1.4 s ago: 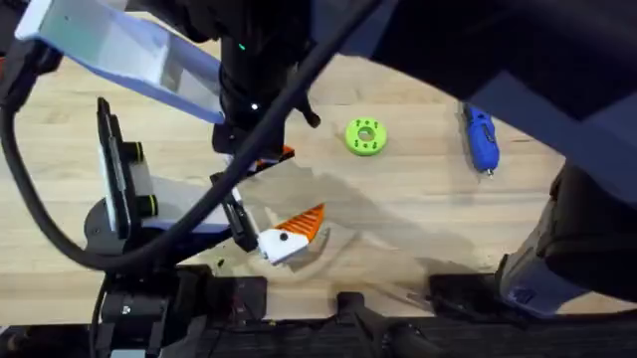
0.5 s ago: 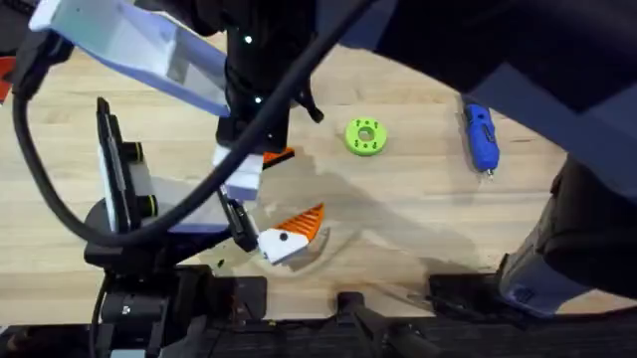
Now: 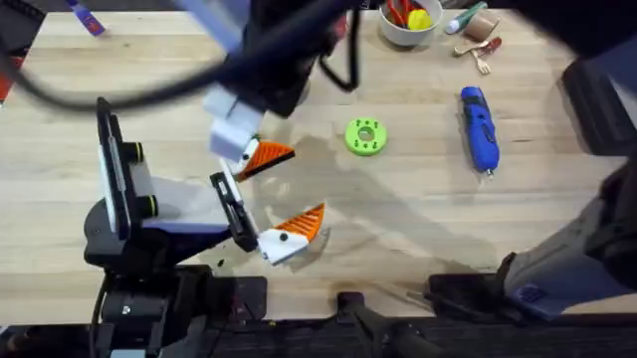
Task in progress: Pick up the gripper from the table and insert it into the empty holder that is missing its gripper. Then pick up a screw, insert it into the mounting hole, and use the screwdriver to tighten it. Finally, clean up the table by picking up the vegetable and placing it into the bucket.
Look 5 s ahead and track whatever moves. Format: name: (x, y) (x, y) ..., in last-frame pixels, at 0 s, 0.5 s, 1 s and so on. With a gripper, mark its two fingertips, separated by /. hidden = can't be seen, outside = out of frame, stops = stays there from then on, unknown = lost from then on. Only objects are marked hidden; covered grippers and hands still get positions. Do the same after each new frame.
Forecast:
blue electric screwdriver: (480, 130) (480, 130) (480, 130) (480, 130) (480, 130) (480, 130) (480, 130) (480, 130) (479, 130) (478, 129) (487, 82)
left gripper: (295, 152)/(323, 204) (295, 152)/(323, 204) (295, 152)/(323, 204) (295, 152)/(323, 204) (302, 164)/(316, 189) (308, 174)/(310, 178) stops
right gripper: (239, 144)/(279, 72) (295, 127)/(356, 78) (350, 110)/(434, 84) (406, 93)/(512, 89) (428, 98)/(522, 97) (452, 98)/(535, 100) (477, 91)/(544, 93) (460, 112)/(511, 107) (463, 115)/(502, 113) (466, 119)/(493, 118) outside

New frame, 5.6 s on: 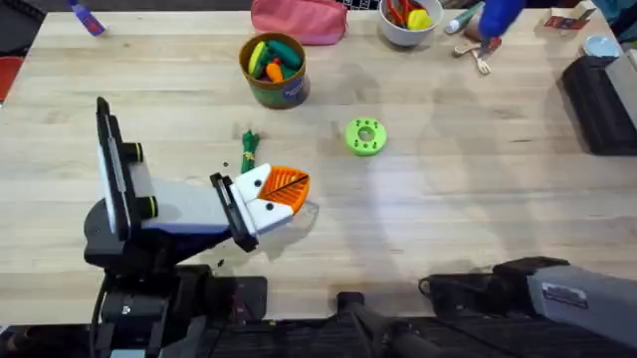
blue electric screwdriver: (501, 10) (403, 13) (295, 32) (229, 49) (211, 61) (192, 73) (192, 85) (193, 88) (194, 94) (194, 96) (180, 67)
right gripper: outside outside outside (208, 14)/(220, 4) (185, 43)/(204, 12) (161, 72)/(189, 20) (174, 100)/(197, 42) (176, 104)/(199, 46) (178, 109)/(199, 53) (179, 111)/(199, 56) (144, 66)/(176, 16)

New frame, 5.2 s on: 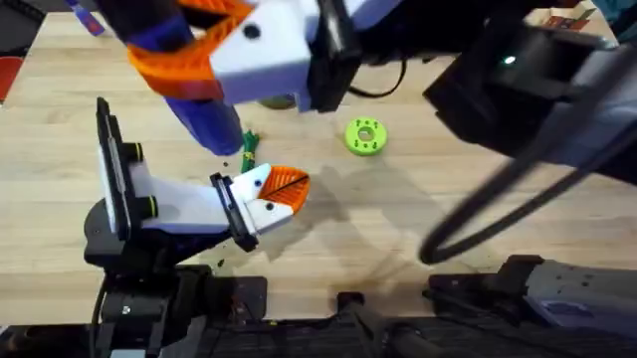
blue electric screwdriver: (174, 55) (237, 54) (300, 54) (423, 77) (441, 108) (447, 114) stops
left gripper: (308, 174)/(310, 178) (308, 174)/(310, 178) (308, 174)/(310, 178) (308, 174)/(310, 178) (308, 174)/(310, 178) (308, 174)/(310, 178) (302, 165)/(315, 188) (279, 145)/(314, 190) (241, 127)/(291, 156) (205, 100)/(264, 114) (171, 119)/(244, 123)
right gripper: (129, 48)/(167, 0) (193, 45)/(227, 3) (257, 42)/(287, 6) (393, 87)/(410, 62) (413, 114)/(424, 92) (412, 135)/(430, 94) (403, 123)/(436, 74) (404, 80)/(465, 47) (438, 60)/(532, 60) (442, 85)/(532, 86) (438, 91)/(527, 93)

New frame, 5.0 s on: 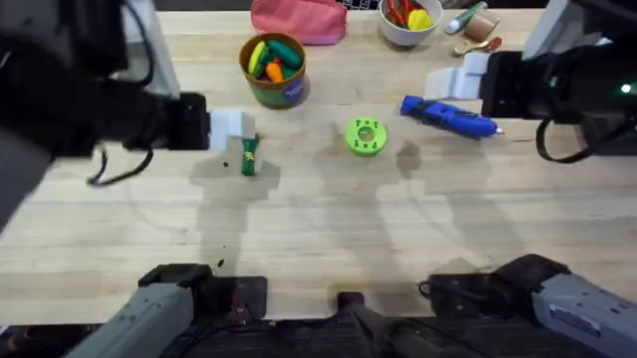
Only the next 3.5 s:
green toy asparagus bundle: (249, 153) (249, 153) (247, 129) (245, 88) (242, 48) (252, 51) (262, 54) (271, 57)
left gripper: (171, 119)/(244, 123) (205, 140)/(263, 145) (222, 124)/(266, 129) (228, 84)/(258, 88) (234, 44)/(250, 47) (223, 36)/(261, 39) (213, 28)/(271, 32) (204, 22)/(280, 26)

